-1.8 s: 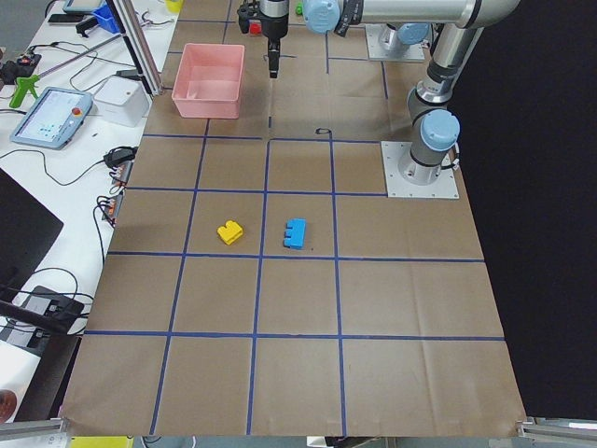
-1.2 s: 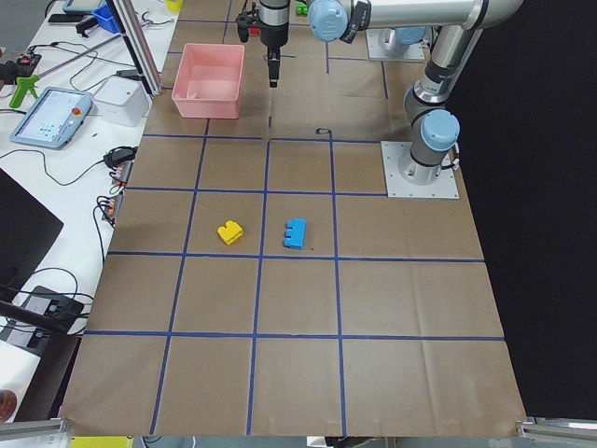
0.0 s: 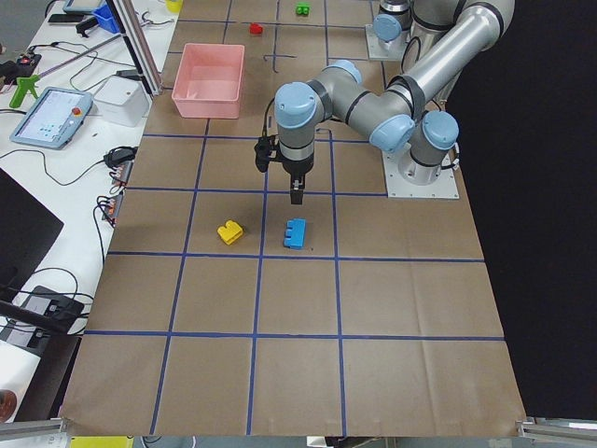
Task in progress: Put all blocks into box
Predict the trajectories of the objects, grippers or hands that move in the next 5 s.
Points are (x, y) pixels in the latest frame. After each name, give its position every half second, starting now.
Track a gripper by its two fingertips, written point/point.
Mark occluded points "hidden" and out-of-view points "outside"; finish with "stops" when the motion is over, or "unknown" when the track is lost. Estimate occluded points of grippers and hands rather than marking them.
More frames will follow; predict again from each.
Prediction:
green block: (302, 9) (302, 9) (302, 9) (302, 9) (302, 9) (302, 9) hidden hidden hidden hidden (224, 4)
robot's left gripper: (298, 202)/(300, 174) (291, 204)/(311, 182) (283, 200)/(314, 193) (281, 208)/(310, 210) (280, 215)/(307, 216) (279, 222)/(305, 224) (280, 224)/(306, 225) (284, 223)/(310, 225) (282, 226)/(308, 228) (281, 228)/(307, 230) (285, 229)/(304, 231)
robot's right gripper: outside outside (295, 3)/outside (299, 10)/(299, 0) (303, 14)/(303, 4) (305, 14)/(305, 5) (305, 14)/(305, 6) outside outside outside (238, 1)/outside

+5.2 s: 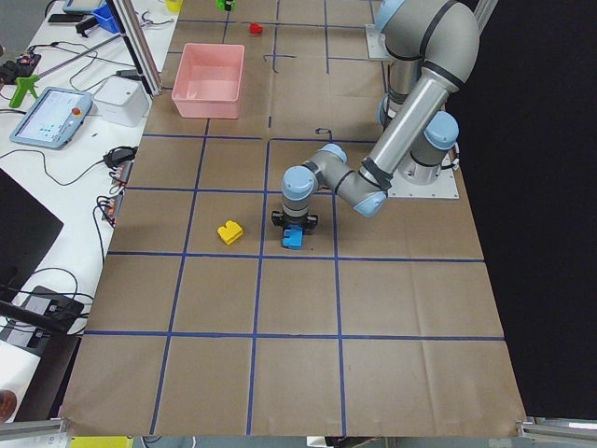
blue block: (293, 234) (284, 229) (276, 224) (262, 205) (236, 158) (210, 112) (212, 84) (212, 69) (209, 81) (206, 92) (204, 96)
green block: (224, 4) (221, 35) (218, 66) (216, 87) (216, 87) (216, 87) (216, 87) (217, 87) (217, 86) (217, 85) hidden
robot's left gripper: (286, 229)/(303, 231) (283, 229)/(300, 231) (271, 228)/(289, 228) (249, 207)/(268, 203) (217, 168)/(233, 159) (197, 120)/(207, 108) (199, 83)/(203, 69) (203, 83)/(205, 71) (204, 94)/(207, 83) (198, 86)/(202, 69) (186, 91)/(190, 73)
robot's right gripper: (227, 13)/(226, 6) (210, 48)/(209, 40) (210, 58)/(209, 48) (212, 39)/(210, 27) (231, 1)/outside (246, 10)/outside (253, 23)/(255, 11) (258, 34)/(260, 22) (257, 35)/(259, 25) (257, 33)/(258, 28) (257, 19)/(258, 15)

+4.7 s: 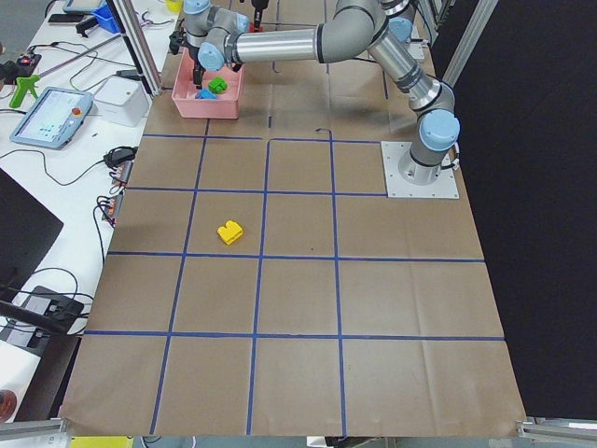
red block: (256, 29) (253, 13) (243, 12) (218, 41) (209, 49) (216, 73) (226, 94) stops
robot's left gripper: (195, 82)/(198, 65) (182, 102)/(187, 83) (179, 152)/(181, 130) (193, 220)/(186, 196) (225, 238)/(206, 220) (238, 237)/(215, 223) (236, 233)/(214, 219) (237, 235)/(216, 221) (238, 236)/(218, 222) (240, 239)/(219, 224) (241, 240)/(221, 226)
robot's right gripper: (257, 32)/(258, 27) (258, 12)/(259, 8) (247, 7)/(248, 4) (220, 45)/(221, 42) (209, 58)/(211, 52) (207, 56)/(210, 47) (208, 51)/(211, 43) (235, 23)/(235, 13) outside outside outside

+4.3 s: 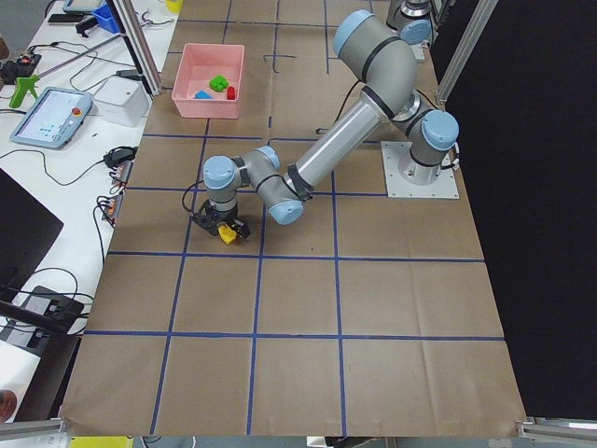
yellow block: (229, 232) (231, 235) (232, 237) (224, 227) (211, 211) (197, 175) (190, 116) (201, 83) (209, 66) (208, 80) (206, 93)
robot's left gripper: (239, 237)/(219, 223) (241, 240)/(220, 226) (240, 240)/(224, 228) (240, 238)/(231, 231) (231, 230)/(223, 225) (203, 181)/(196, 173) (196, 109)/(194, 101) (210, 72)/(210, 65) (210, 78)/(211, 71) (208, 88)/(208, 82) (204, 87)/(206, 72)

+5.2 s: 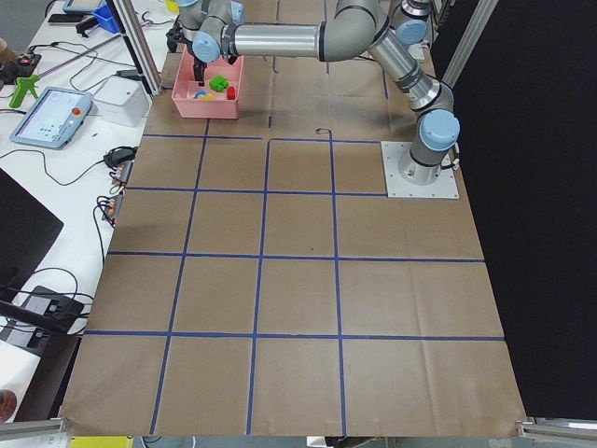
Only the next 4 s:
robot's left gripper: (202, 84)/(204, 67) (196, 81)/(197, 63) (223, 94)/(225, 75) (254, 81)/(256, 63) (259, 73)/(262, 55) (263, 72)/(265, 54) (266, 73)/(268, 54) stops

